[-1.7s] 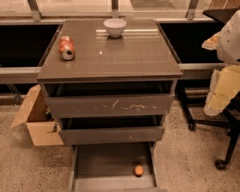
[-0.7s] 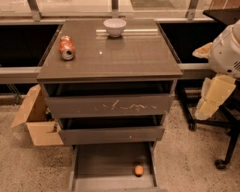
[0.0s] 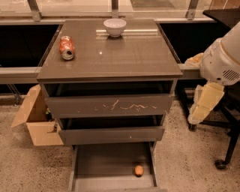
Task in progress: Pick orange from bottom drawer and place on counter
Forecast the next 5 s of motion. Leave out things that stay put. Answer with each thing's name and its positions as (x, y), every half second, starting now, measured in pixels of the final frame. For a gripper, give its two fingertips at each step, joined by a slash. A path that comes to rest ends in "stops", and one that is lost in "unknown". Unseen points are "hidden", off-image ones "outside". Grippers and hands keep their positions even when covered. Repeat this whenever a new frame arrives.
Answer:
robot gripper with yellow fingers: (185, 63)/(192, 122) (171, 78)/(182, 131) (162, 89)/(175, 138) (157, 96)/(170, 143) (157, 98)/(170, 145) (155, 105)/(171, 151) (154, 115)/(170, 158) (154, 124)/(169, 163) (153, 127)/(167, 165) (152, 130)/(165, 167) (151, 134)/(163, 169)

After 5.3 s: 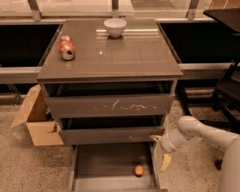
robot gripper with yellow fingers: (150, 136)/(162, 170) (148, 140)/(159, 173) (145, 143)/(155, 175) (143, 145)/(152, 177) (142, 147)/(149, 179) (140, 149)/(147, 181) (140, 151)/(144, 181) (138, 154)/(143, 181) (135, 159)/(140, 178) (136, 160)/(140, 176) (137, 160)/(141, 174)

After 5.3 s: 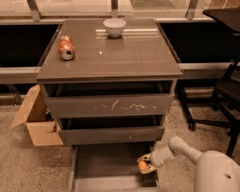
orange: (143, 166) (145, 164) (149, 161) (153, 159) (157, 158) (159, 147) (160, 133) (160, 127) (160, 121) (159, 105) (158, 91)
robot gripper with yellow fingers: (137, 161)/(141, 172) (140, 159)/(144, 171) (143, 157)/(148, 169) (146, 154)/(152, 167) (150, 152)/(157, 167) (152, 141)/(158, 155) (152, 128)/(159, 141) (152, 122)/(159, 135) (151, 116)/(159, 129) (150, 101)/(159, 114) (149, 86)/(158, 99)

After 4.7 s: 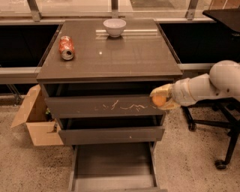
orange: (159, 100) (158, 86) (158, 75) (160, 65) (161, 55) (159, 50) (157, 46) (151, 41) (143, 36) (139, 38) (138, 38)
robot gripper with yellow fingers: (150, 95)/(158, 108) (149, 82)/(157, 95) (149, 70)/(158, 84) (151, 59)/(160, 75) (152, 49)/(161, 66) (151, 43)/(159, 61) (149, 38)/(156, 57) (144, 32)/(149, 52) (138, 28)/(140, 47) (134, 30)/(135, 47) (133, 31)/(133, 47)

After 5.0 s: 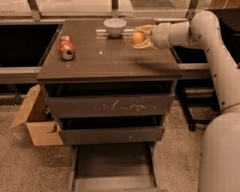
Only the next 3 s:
orange: (138, 38) (135, 41) (134, 42) (134, 42) (134, 43) (134, 45) (132, 47)
robot gripper with yellow fingers: (133, 31)/(133, 47) (131, 33)/(130, 48) (131, 35)/(128, 47) (132, 35)/(127, 47) (131, 36)/(127, 48) (138, 32)/(129, 54) (151, 24)/(136, 54)

